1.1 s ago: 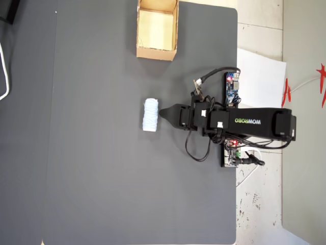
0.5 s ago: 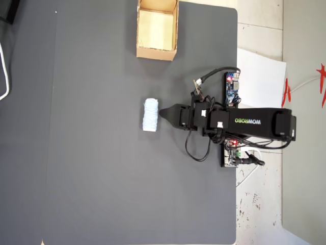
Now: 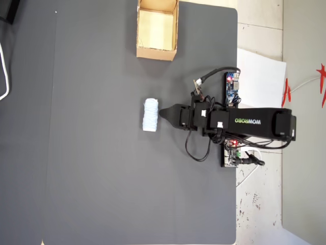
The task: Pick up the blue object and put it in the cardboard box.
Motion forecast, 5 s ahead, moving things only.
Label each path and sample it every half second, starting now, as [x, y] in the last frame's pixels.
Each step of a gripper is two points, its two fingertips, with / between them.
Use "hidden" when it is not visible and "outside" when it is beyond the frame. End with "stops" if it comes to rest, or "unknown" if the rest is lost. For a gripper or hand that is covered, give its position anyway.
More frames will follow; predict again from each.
light blue spool of twine: [150, 115] [150, 115] [150, 115] [151, 115] [152, 115] [149, 111] [144, 92] [150, 56] [154, 33] stops
gripper: [163, 114]/[170, 117] [163, 116]/[170, 117] [161, 118]/[170, 118] [150, 115]/[162, 116] [145, 114]/[157, 116] [149, 114]/[157, 115] [135, 94]/[142, 97] [148, 52]/[151, 60] [155, 22]/[157, 35] [151, 39]/[156, 52] [150, 99]/[154, 103]

